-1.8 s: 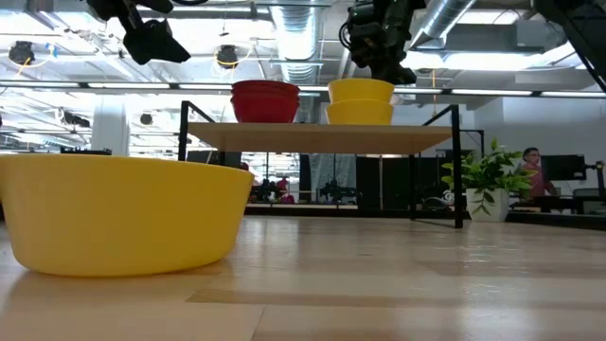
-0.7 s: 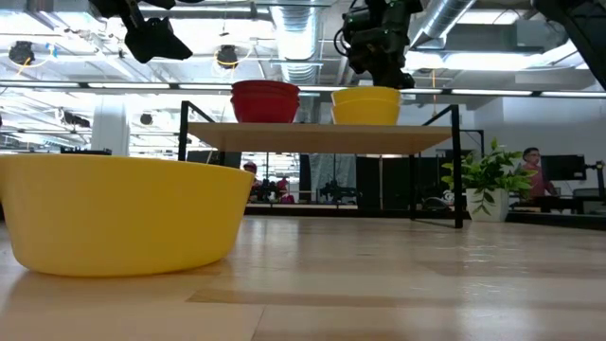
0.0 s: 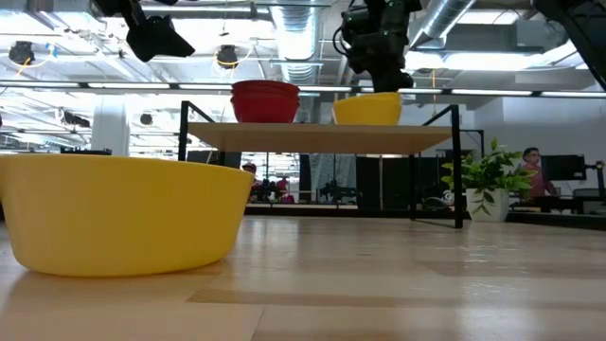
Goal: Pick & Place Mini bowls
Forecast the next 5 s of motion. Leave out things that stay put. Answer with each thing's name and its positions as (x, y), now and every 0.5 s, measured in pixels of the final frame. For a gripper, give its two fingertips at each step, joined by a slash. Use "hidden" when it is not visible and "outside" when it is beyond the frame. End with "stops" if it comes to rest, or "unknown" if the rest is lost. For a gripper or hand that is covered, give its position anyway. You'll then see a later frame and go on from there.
robot's left gripper: (193, 53)/(173, 3) (194, 52)/(174, 1) (195, 51)/(175, 0) (195, 51)/(175, 0) (194, 50)/outside (190, 45)/outside (190, 45)/outside (176, 34)/outside (39, 53)/outside outside outside
robot's right gripper: (376, 104)/(379, 107) (376, 94)/(376, 94) (374, 93)/(374, 93) (381, 112)/(381, 112) (378, 123)/(378, 123) (365, 102)/(365, 102) (381, 103)/(381, 103) (367, 19)/(367, 19) outside (269, 34)/(270, 35) (238, 96)/(259, 121)

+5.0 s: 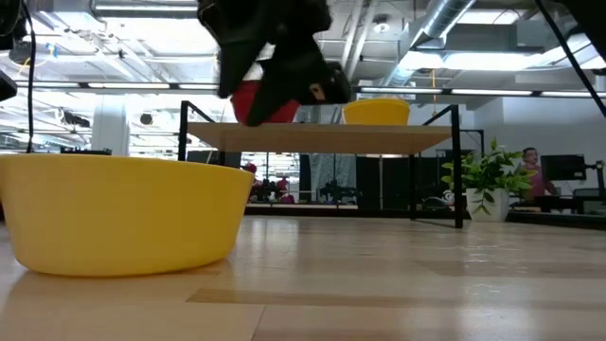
yellow mini bowl: (122, 214) (122, 214) (115, 214) (151, 212) hidden (378, 7) (383, 43) (388, 56) (385, 56) (376, 86) (374, 95)
robot's left gripper: outside outside outside outside outside outside (28, 75)/outside (128, 40)/outside (136, 46)/outside (148, 64)/(108, 15) (147, 65)/(105, 17)
robot's right gripper: (238, 96)/(259, 121) (228, 144)/(254, 162) (228, 195)/(252, 206) (238, 201)/(240, 202) (305, 74)/(305, 74) outside (396, 48)/(396, 48) (400, 60)/(400, 60) (397, 61)/(397, 61) (383, 92)/(383, 92) (387, 95)/(387, 95)

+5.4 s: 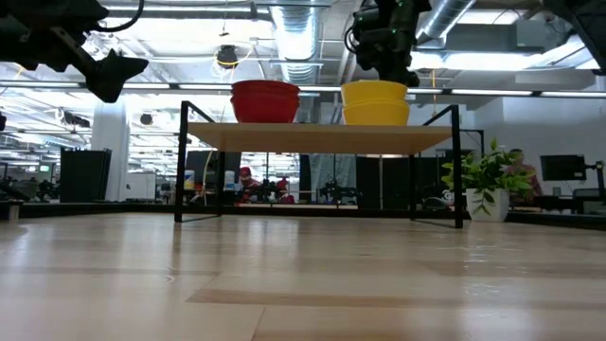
yellow mini bowl: (374, 98) (375, 105) stops
robot's left gripper: (147, 65)/(105, 17) (147, 65)/(105, 17) (147, 65)/(104, 17) (147, 65)/(104, 17) (147, 65)/(104, 17) (147, 65)/(104, 17) (147, 65)/(104, 17) (143, 61)/(94, 11) (143, 61)/(94, 11) (139, 57)/(85, 4) (134, 39)/outside
robot's right gripper: (383, 102)/(383, 102) (384, 107)/(384, 107) (382, 109)/(384, 110) (381, 102)/(383, 105) (376, 96)/(376, 96) (377, 107)/(377, 107) (373, 106)/(373, 106) (369, 110)/(369, 110) (368, 106)/(368, 106) (362, 64)/(362, 64) outside

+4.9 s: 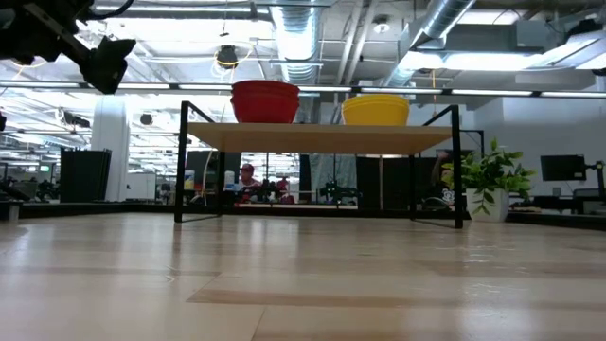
robot's left gripper: (133, 45)/outside (134, 39)/outside (138, 41)/outside (139, 41)/outside (144, 43)/outside (145, 43)/outside (148, 47)/(100, 2) (148, 47)/(99, 2) (153, 54)/(105, 12) (153, 42)/outside (149, 32)/outside
robot's right gripper: outside outside (460, 20)/(460, 20) (475, 57)/(475, 57) (504, 49)/(504, 49) (484, 86)/(484, 86) (479, 89)/(479, 89) (484, 90)/(484, 90) stops

